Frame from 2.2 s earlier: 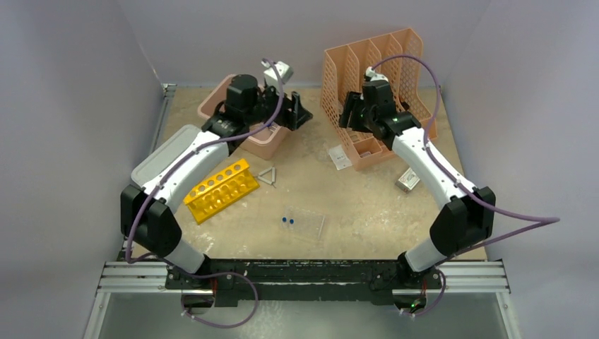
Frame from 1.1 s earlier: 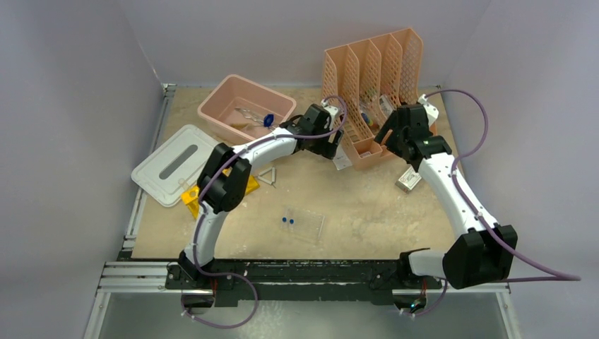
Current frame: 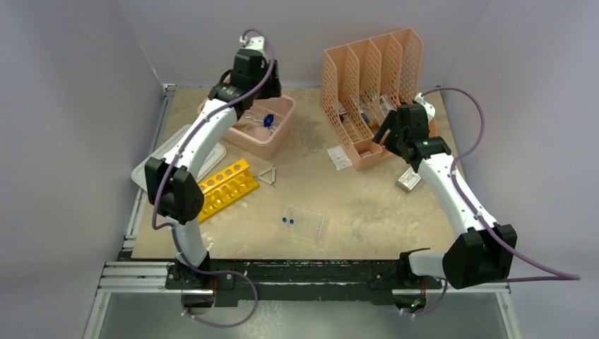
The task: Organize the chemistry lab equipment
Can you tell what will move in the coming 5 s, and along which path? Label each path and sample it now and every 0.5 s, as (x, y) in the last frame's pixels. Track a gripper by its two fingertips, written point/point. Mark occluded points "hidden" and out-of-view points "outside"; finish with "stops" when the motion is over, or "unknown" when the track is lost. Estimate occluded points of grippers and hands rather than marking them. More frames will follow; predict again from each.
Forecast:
small white packet: (340, 157) (340, 157) (340, 157) (340, 157) (340, 157) (340, 157) (340, 157) (340, 157) (341, 158) (335, 153) (314, 128)
robot's left gripper: (265, 89)/(281, 88) (255, 122)/(270, 124) (252, 134)/(266, 135) (250, 138)/(264, 138) (242, 123)/(266, 123) (233, 91)/(258, 89) (234, 93)/(259, 91) (235, 94)/(259, 92) (235, 95)/(259, 93) (230, 97)/(259, 95) (255, 101)/(276, 94)
robot's right gripper: (378, 137)/(398, 148) (377, 138)/(398, 148) (377, 138)/(398, 148) (377, 138)/(398, 148) (374, 134)/(395, 142) (327, 148)/(345, 144) (327, 158)/(344, 152) (335, 159)/(346, 153) (339, 157)/(340, 156) (333, 157)/(333, 157) (317, 130)/(317, 130)

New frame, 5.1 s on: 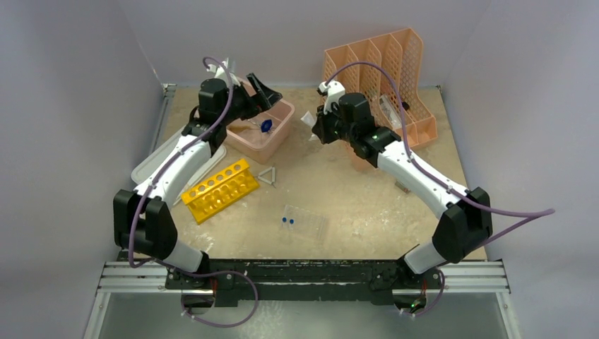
small white packet: (310, 123) (301, 116) (295, 109) (259, 103) (258, 125) (259, 130) stops
white clay triangle: (268, 176) (268, 176) (268, 176) (268, 176) (268, 176) (268, 176) (268, 176) (268, 176) (268, 176) (270, 176) (280, 175)
robot's left gripper: (263, 104)/(281, 95) (289, 110)/(301, 104) (295, 107)/(295, 106) (255, 95)/(256, 94) (255, 119)/(255, 118) (247, 113)/(254, 110) (226, 94)/(238, 90) (205, 95)/(220, 90) (204, 98)/(220, 92) stops
robot's right gripper: (313, 129)/(313, 129) (302, 118)/(302, 118) (297, 116)/(297, 115) (290, 119)/(304, 112) (294, 129)/(307, 122) (297, 134)/(310, 127) (287, 146)/(300, 138) (270, 172)/(283, 164) (271, 171)/(284, 165) (274, 175)/(283, 170) (283, 175)/(283, 175)

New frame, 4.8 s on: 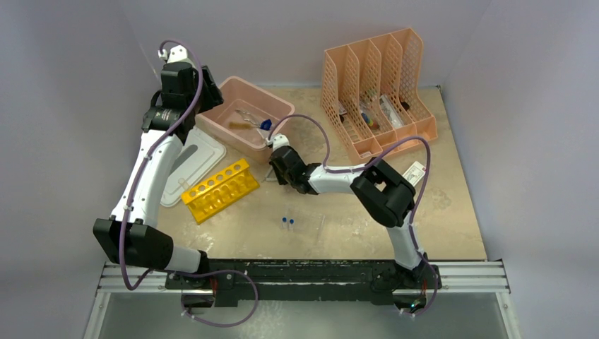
white clay triangle: (272, 176) (289, 174) (293, 149) (297, 124) (296, 119) (247, 115) (254, 132) (258, 135) stops
robot's left gripper: (203, 98)/(220, 92) (209, 103)/(228, 97) (258, 109)/(273, 107) (284, 115)/(292, 116) (296, 118)/(297, 119) (249, 110)/(250, 110) (257, 130)/(258, 129) (260, 130)/(267, 129) (243, 107)/(254, 104) (147, 116)/(160, 108) (144, 174)/(150, 167)
robot's right gripper: (279, 173)/(280, 173) (292, 171)/(292, 171) (311, 126)/(311, 126) (303, 118)/(303, 118) (300, 116)/(302, 115) (303, 111)/(317, 105) (304, 112)/(318, 107) (305, 113)/(320, 108) (307, 114)/(322, 110) stops

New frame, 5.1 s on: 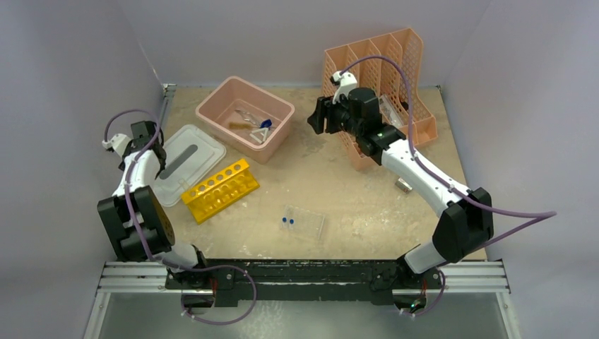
pink plastic bin: (245, 118) (245, 118) (245, 118) (245, 118) (246, 117) (246, 117) (246, 117) (250, 113) (260, 103) stops
robot's left gripper: (145, 182)/(151, 174) (157, 202)/(163, 192) (163, 203)/(166, 196) (162, 201)/(163, 198) (143, 180)/(144, 177) (151, 178)/(155, 172) (152, 183)/(159, 172) (151, 172)/(158, 162) (160, 134)/(170, 126) (174, 122)/(186, 114) (199, 127)/(205, 124)
robot's right gripper: (309, 119)/(324, 114) (308, 122)/(323, 118) (308, 121)/(322, 117) (308, 120)/(323, 117) (308, 120)/(323, 117) (285, 109)/(298, 103) (234, 149)/(240, 142) (237, 146)/(246, 139) (265, 129)/(277, 124) (273, 137)/(286, 133) (275, 131)/(288, 127)

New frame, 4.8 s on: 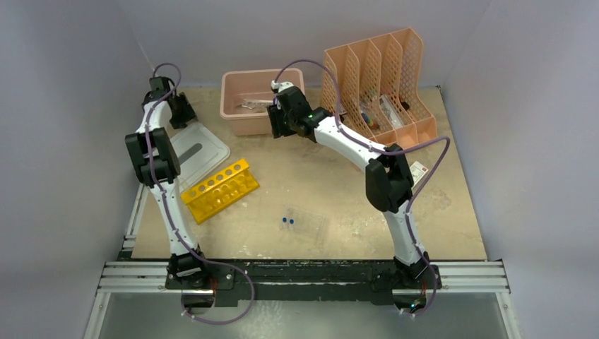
white bin lid: (183, 162) (189, 168) (191, 170) (191, 170) (196, 175) (201, 176) (208, 175) (212, 174) (213, 174) (215, 173) (240, 172)
yellow test tube rack: (221, 191) (222, 195) (222, 196) (222, 196) (222, 205) (223, 208) stops
robot's left gripper: (189, 125)/(198, 120) (214, 134)/(219, 131) (215, 139)/(220, 135) (210, 142)/(219, 137) (225, 150)/(232, 147) (234, 156)/(243, 152) (245, 159)/(254, 153) (233, 159)/(245, 151) (239, 167)/(252, 161) (246, 175)/(258, 171) (274, 168)/(281, 166)
robot's right gripper: (274, 131)/(286, 127) (278, 138)/(290, 135) (278, 145)/(290, 141) (276, 149)/(289, 145) (276, 149)/(289, 146) (279, 152)/(291, 149) (289, 149)/(302, 147) (285, 145)/(298, 142) (271, 130)/(284, 127) (278, 138)/(290, 135) (298, 141)/(311, 140)

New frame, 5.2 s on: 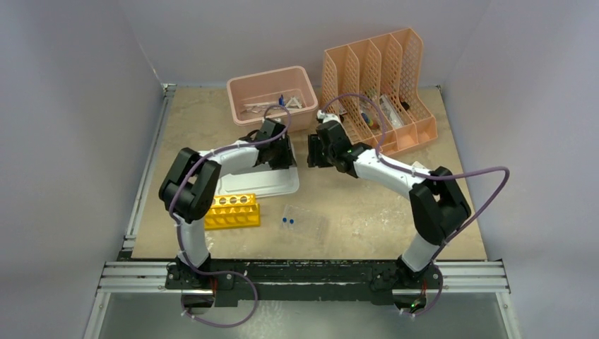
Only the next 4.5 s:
white bin lid: (256, 171) (275, 168) (278, 168) (278, 168) (280, 168) (285, 168) (285, 167) (294, 161) (301, 162) (305, 143)
robot's left gripper: (289, 167)/(296, 165) (311, 162)/(319, 160) (258, 136)/(270, 131) (243, 158)/(264, 150) (238, 165)/(258, 157) (239, 168)/(259, 159) (243, 178)/(259, 167) (260, 165)/(267, 159) (271, 166)/(274, 163) (277, 144)/(278, 142)
robot's right gripper: (308, 159)/(321, 158) (317, 169)/(330, 169) (312, 176)/(323, 176) (314, 184)/(322, 183) (322, 184)/(322, 184) (327, 180)/(327, 180) (327, 178)/(327, 178) (332, 181)/(332, 181) (328, 174)/(329, 174) (339, 146)/(347, 147)

